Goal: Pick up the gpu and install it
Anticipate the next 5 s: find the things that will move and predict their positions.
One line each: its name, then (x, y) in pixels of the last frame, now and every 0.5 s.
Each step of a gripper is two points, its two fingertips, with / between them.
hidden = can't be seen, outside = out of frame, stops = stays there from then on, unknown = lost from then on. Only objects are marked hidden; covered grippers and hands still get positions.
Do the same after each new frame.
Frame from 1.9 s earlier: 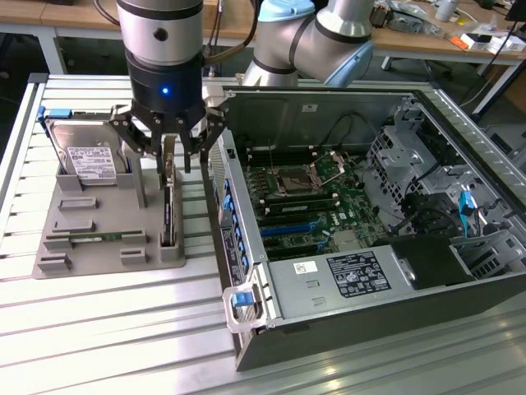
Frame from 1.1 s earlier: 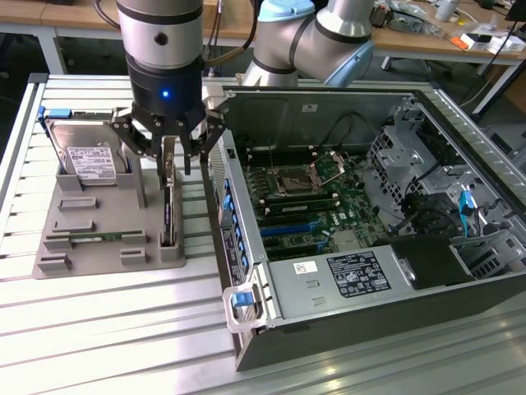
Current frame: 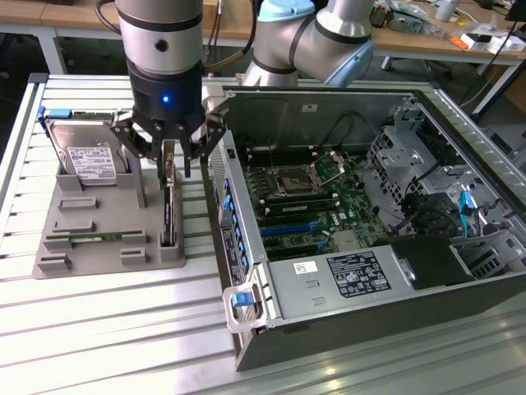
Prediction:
gripper: (186, 174)/(163, 175) (186, 175)/(163, 176) (186, 176)/(163, 177) (186, 177)/(163, 178) (186, 179)/(163, 180) (186, 180)/(163, 181) (186, 181)/(163, 182) (186, 182)/(163, 183) stops

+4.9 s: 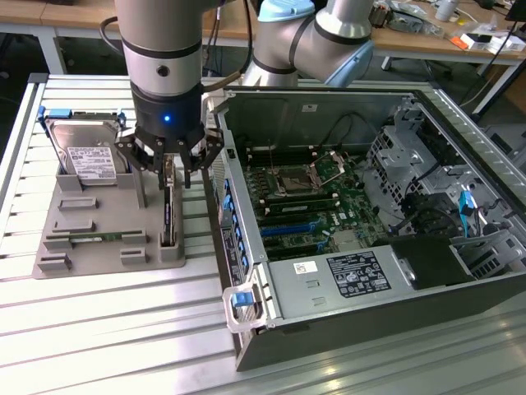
gripper: (186, 186)/(164, 186) (186, 187)/(164, 187) (186, 191)/(164, 191) (186, 192)/(164, 192) (186, 192)/(164, 193) (186, 193)/(164, 193) (186, 193)/(164, 194) (186, 194)/(165, 195) (186, 194)/(164, 195) (180, 196)/(157, 196) (180, 201)/(158, 202)

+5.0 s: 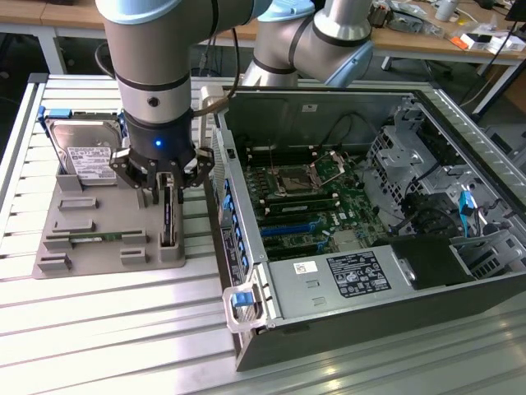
graphics card: (168, 198) (168, 198) (168, 198) (168, 197) (168, 195) (168, 194) (167, 191) (167, 189) (167, 186) (166, 183) (166, 181)
gripper: (180, 201)/(158, 202) (180, 202)/(158, 203) (174, 202)/(163, 203) (174, 202)/(163, 203) (174, 200)/(163, 200) (174, 196)/(163, 196) (174, 193)/(163, 193) (174, 190)/(162, 191) (173, 187)/(162, 188) (173, 185)/(162, 185) (173, 182)/(161, 182)

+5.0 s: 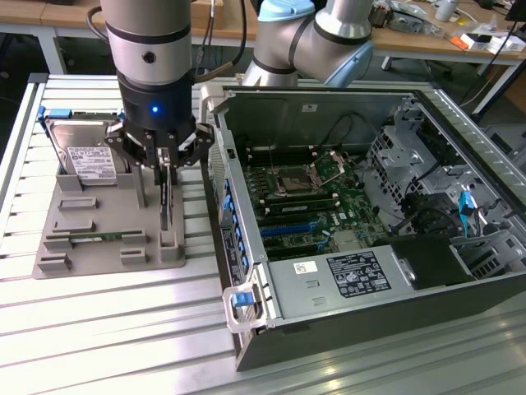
graphics card: (166, 181) (166, 179) (166, 177) (165, 174) (165, 172) (165, 169) (164, 167) (164, 165) (164, 161) (164, 157) (164, 153)
gripper: (173, 182)/(161, 182) (173, 180)/(161, 180) (173, 177)/(161, 178) (173, 175)/(161, 175) (173, 172)/(161, 173) (172, 170)/(160, 170) (172, 167)/(160, 168) (172, 165)/(160, 165) (172, 161)/(160, 161) (172, 157)/(159, 157) (171, 153)/(159, 153)

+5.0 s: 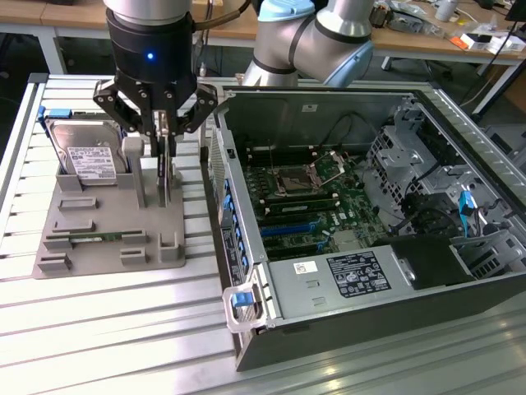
graphics card: (164, 153) (163, 150) (163, 147) (163, 143) (162, 138) (162, 134) (162, 129) (162, 125) (161, 120) (161, 115) (160, 110)
gripper: (171, 153)/(159, 153) (171, 149)/(158, 149) (171, 145)/(158, 145) (171, 142)/(158, 142) (171, 138)/(157, 138) (170, 133)/(157, 133) (170, 127)/(156, 127) (170, 122)/(156, 122) (170, 117)/(155, 116) (169, 112)/(155, 112) (169, 106)/(154, 106)

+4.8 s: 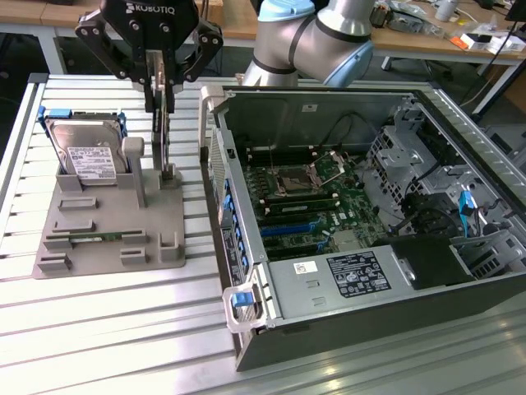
graphics card: (160, 112) (160, 107) (159, 103) (159, 98) (159, 94) (166, 94) (173, 94) (180, 94) (187, 94) (198, 94) (210, 94)
gripper: (169, 109)/(155, 109) (169, 103)/(154, 103) (169, 97)/(153, 97) (168, 91)/(153, 91) (168, 90)/(153, 89) (169, 90)/(153, 89) (175, 90)/(160, 89) (183, 90)/(168, 89) (193, 90)/(178, 89) (204, 90)/(189, 89) (218, 90)/(203, 89)

